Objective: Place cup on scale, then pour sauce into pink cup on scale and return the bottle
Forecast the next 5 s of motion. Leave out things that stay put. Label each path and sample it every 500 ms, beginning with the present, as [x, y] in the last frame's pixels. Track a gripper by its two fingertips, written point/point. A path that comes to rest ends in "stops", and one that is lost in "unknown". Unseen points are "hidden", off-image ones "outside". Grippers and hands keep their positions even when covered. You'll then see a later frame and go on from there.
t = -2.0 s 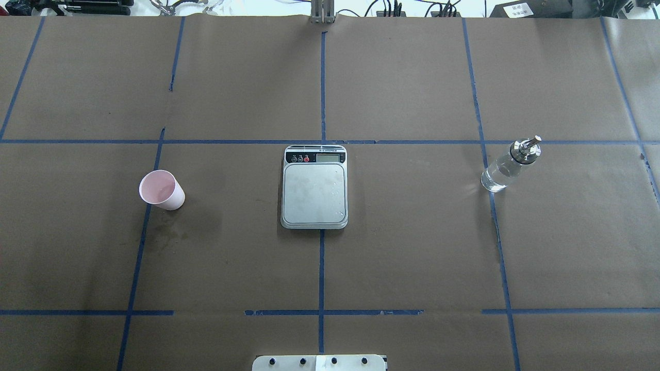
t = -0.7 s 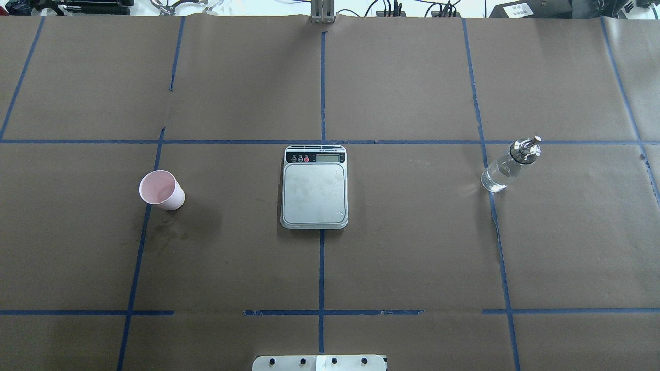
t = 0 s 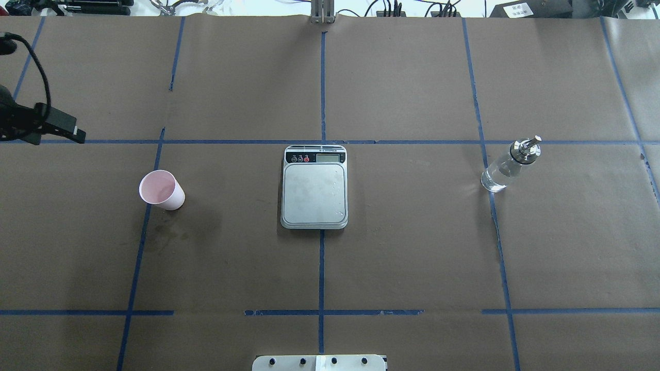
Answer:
pink cup: [162, 191] [162, 191] [162, 191] [163, 193] [166, 196] [172, 199] [215, 186] [259, 174] [295, 168] [318, 175] [319, 177]
robot's left gripper: [43, 140]/[85, 140] [98, 177]/[141, 168] [112, 192]/[154, 183] [119, 194]/[159, 187] [130, 207]/[166, 201] [152, 204]/[155, 203] [160, 194]/[161, 193] [220, 173]/[222, 172] [282, 175]/[284, 175] [300, 183]/[301, 183] [301, 187]/[302, 187]

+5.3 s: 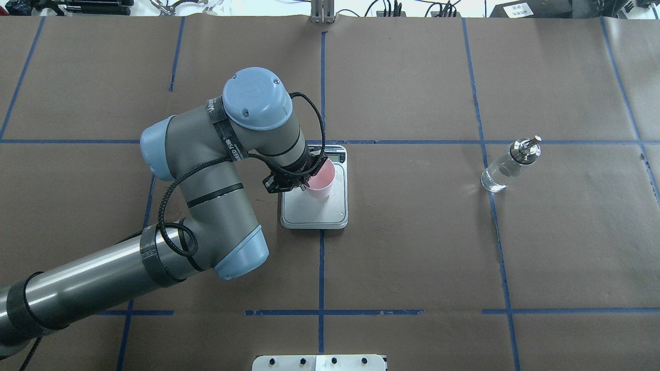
robot's left gripper: [303, 186]/[304, 186] [299, 188]/[311, 181] [279, 183]/[317, 162] [243, 167]/[287, 148] [185, 155]/[232, 141] [157, 151]/[207, 141] [129, 148]/[180, 144] [45, 111]/[96, 127] outside/[33, 122] stops
robot's right gripper: outside outside outside [652, 145]/outside [605, 162]/[656, 170] [585, 179]/[635, 184] [548, 191]/[597, 194] [532, 195]/[580, 197] [523, 201]/[566, 200] [508, 198]/[548, 196] [499, 197]/[539, 193]

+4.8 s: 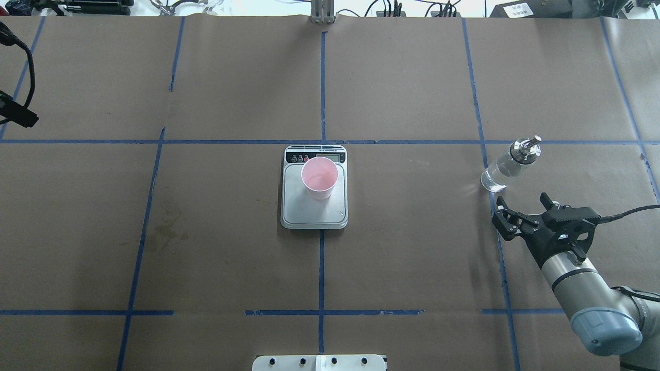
clear glass bottle with metal spout: [508, 167] [508, 167] [508, 167] [508, 167] [508, 167] [505, 160] [500, 142] [471, 125] [439, 121] [425, 126] [421, 131]
robot's left gripper: outside/[32, 121] outside/[31, 121] outside/[29, 120] outside/[28, 119] outside/[27, 118] outside/[25, 116] outside/[21, 112] outside/[19, 111] outside outside outside
robot's right gripper: [500, 198]/[540, 194] [501, 194]/[541, 189] [499, 183]/[540, 178] [489, 166]/[529, 162] [491, 161]/[531, 157] [488, 149]/[516, 147] [482, 134]/[511, 130] [458, 110]/[491, 103] [424, 116]/[455, 104] [409, 125]/[438, 109] [403, 131]/[428, 113]

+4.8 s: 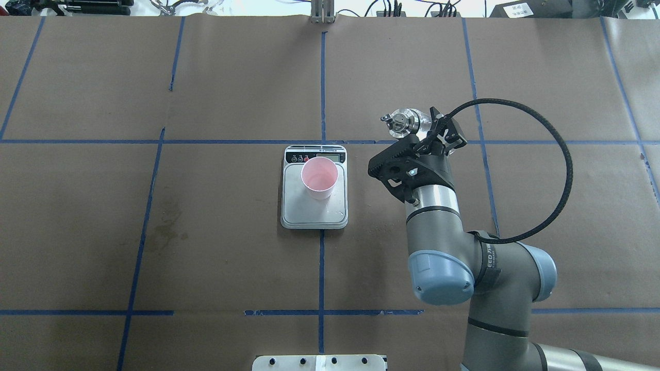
clear glass bottle with metal spout: [421, 130] [422, 133] [421, 136] [414, 136] [411, 135] [411, 132] [408, 131] [407, 130] [406, 130] [403, 131] [398, 134]
robot's right gripper: [405, 129]/[432, 111] [405, 132]/[426, 113] [407, 136]/[423, 116] [400, 136]/[411, 117] [402, 134]/[408, 116] [404, 131]/[406, 113] [401, 130]/[403, 112] [400, 128]/[400, 111] [400, 128]/[400, 111] [395, 129]/[396, 112] [389, 131]/[393, 114]

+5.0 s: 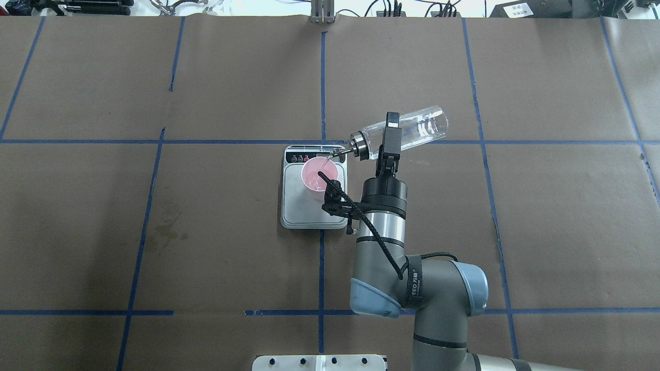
clear glass bottle with metal spout: [397, 134] [393, 139] [384, 137] [388, 125] [432, 111] [485, 119] [509, 133] [506, 146] [503, 154] [501, 159] [501, 162]
robot's right gripper: [389, 132]/[393, 114] [383, 136]/[393, 119] [369, 135]/[392, 118] [368, 121]/[400, 111] [418, 100]/[451, 98] [472, 109]/[503, 114] [497, 124]/[526, 130] [492, 134]/[521, 140] [490, 141]/[519, 147] [489, 146]/[518, 151] [488, 150]/[517, 156]

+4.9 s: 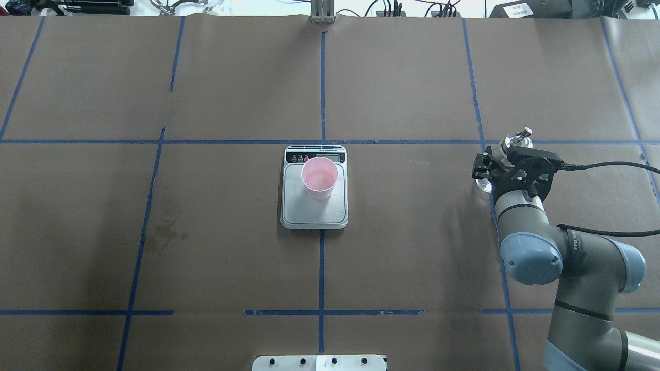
robot's right gripper: [489, 150]/[517, 155] [488, 153]/[516, 158] [490, 153]/[518, 158] [484, 152]/[524, 160] [486, 154]/[527, 162] [487, 178]/[529, 185] [509, 199]/[556, 203] [546, 174]/[606, 174] [594, 140]/outside outside outside

